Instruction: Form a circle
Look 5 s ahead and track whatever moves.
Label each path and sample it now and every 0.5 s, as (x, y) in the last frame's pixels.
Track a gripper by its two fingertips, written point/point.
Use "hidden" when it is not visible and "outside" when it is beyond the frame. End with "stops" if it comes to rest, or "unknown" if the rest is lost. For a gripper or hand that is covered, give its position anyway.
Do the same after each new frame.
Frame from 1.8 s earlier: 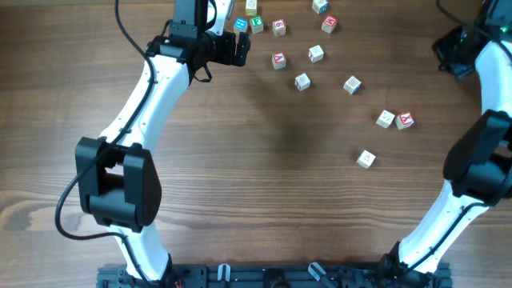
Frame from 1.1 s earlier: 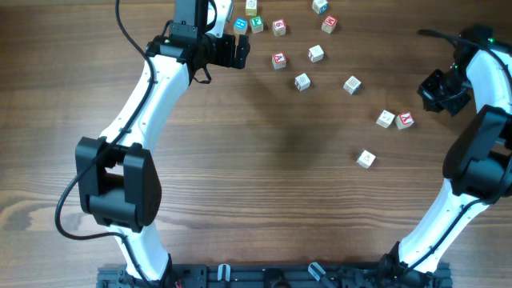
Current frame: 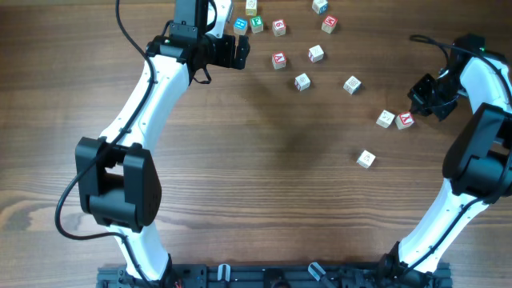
robot's right gripper: (411, 110)/(412, 111) (414, 114)/(414, 114) (411, 116)/(411, 116) (414, 121)/(414, 121) (413, 125)/(414, 126) (413, 124)/(413, 124) (412, 121)/(412, 121) (410, 120)/(410, 120) (419, 113)/(419, 113) (387, 94)/(387, 95) (387, 105)/(388, 105)

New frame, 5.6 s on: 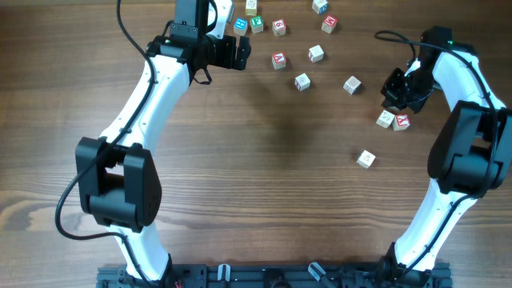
robot's right gripper: (383, 104)/(383, 105) (382, 107)/(382, 107) (382, 104)/(382, 104) (402, 72)/(402, 72) (421, 110)/(421, 110) (393, 137)/(393, 137) (394, 129)/(394, 129) stops

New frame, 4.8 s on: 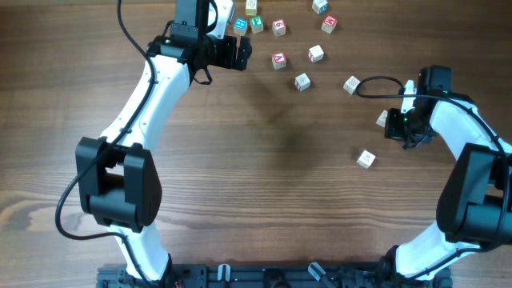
robot's right gripper: (393, 133)/(393, 133) (393, 131)/(394, 131) (390, 133)/(390, 133) (391, 128)/(392, 128) (391, 135)/(391, 135) (421, 142)/(421, 142) (414, 132)/(415, 132) (412, 124)/(412, 125) (417, 126)/(417, 126) (404, 97)/(404, 98) (397, 102)/(397, 102)

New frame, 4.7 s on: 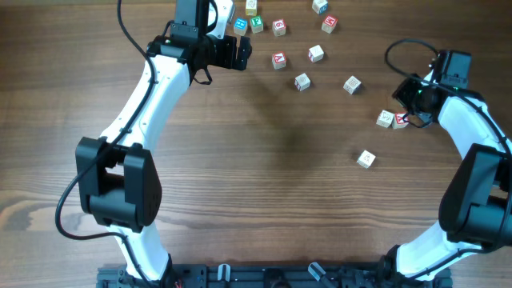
robot's right gripper: (401, 95)/(401, 96) (392, 103)/(392, 103) (398, 109)/(398, 109) (394, 106)/(394, 106) (393, 106)/(393, 106) (397, 91)/(397, 91) (393, 109)/(393, 110) (395, 112)/(395, 112) (399, 106)/(399, 107) stops

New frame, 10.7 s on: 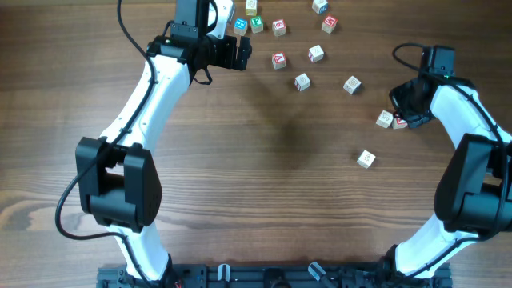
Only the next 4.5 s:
robot's right gripper: (399, 109)/(399, 109) (399, 111)/(399, 111) (399, 111)/(399, 111) (399, 110)/(399, 111) (399, 111)/(399, 111) (399, 111)/(399, 112) (400, 67)/(400, 68) (332, 133)/(366, 152) (335, 159)/(365, 180) (361, 164)/(368, 169)

